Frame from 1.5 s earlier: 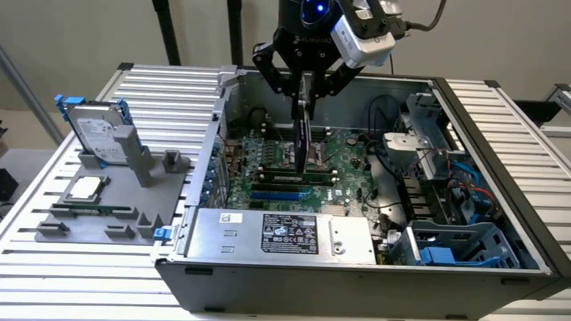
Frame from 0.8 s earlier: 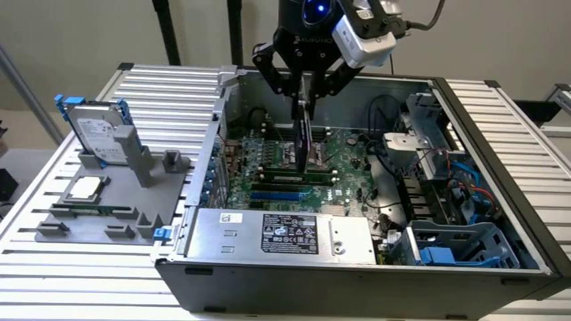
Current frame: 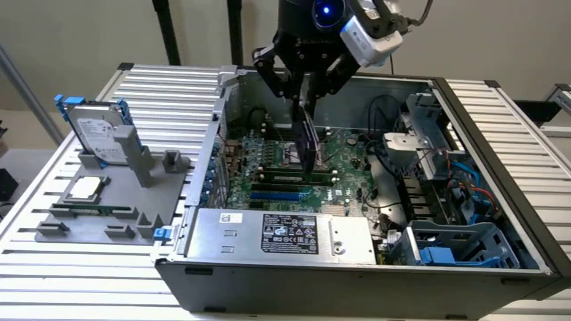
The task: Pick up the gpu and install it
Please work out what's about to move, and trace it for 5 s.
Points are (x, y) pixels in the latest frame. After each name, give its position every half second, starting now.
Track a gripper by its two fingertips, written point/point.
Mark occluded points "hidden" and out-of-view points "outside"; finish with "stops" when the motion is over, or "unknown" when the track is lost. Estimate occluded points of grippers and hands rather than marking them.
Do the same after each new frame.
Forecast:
gripper: (302, 119)/(302, 119) (301, 120)/(301, 120) (301, 121)/(301, 121) (301, 122)/(301, 122) (300, 124)/(300, 124) (300, 125)/(300, 125) (300, 127)/(300, 127) (299, 128)/(299, 128) (299, 130)/(299, 130) stops

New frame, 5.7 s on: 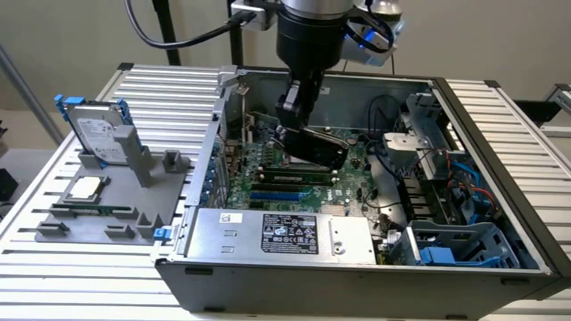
graphics card with black cooler: (297, 142) (296, 143) (295, 144) (293, 147) (291, 151) (286, 157) (282, 162) (280, 166) (278, 169) (276, 173) (274, 176)
gripper: (298, 137)/(298, 137) (297, 140)/(297, 140) (297, 142)/(297, 142) (296, 145)/(296, 145) (293, 150)/(293, 150) (288, 155)/(288, 155) (284, 159)/(284, 159) (280, 163)/(280, 163) (280, 167)/(280, 167) (280, 171)/(280, 171) (278, 174)/(278, 174)

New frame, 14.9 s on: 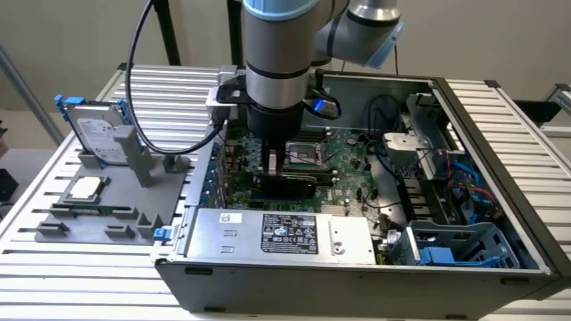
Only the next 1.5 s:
gripper: (272, 183)/(272, 183) (276, 184)/(276, 184) (276, 184)/(276, 184) (279, 164)/(278, 200)

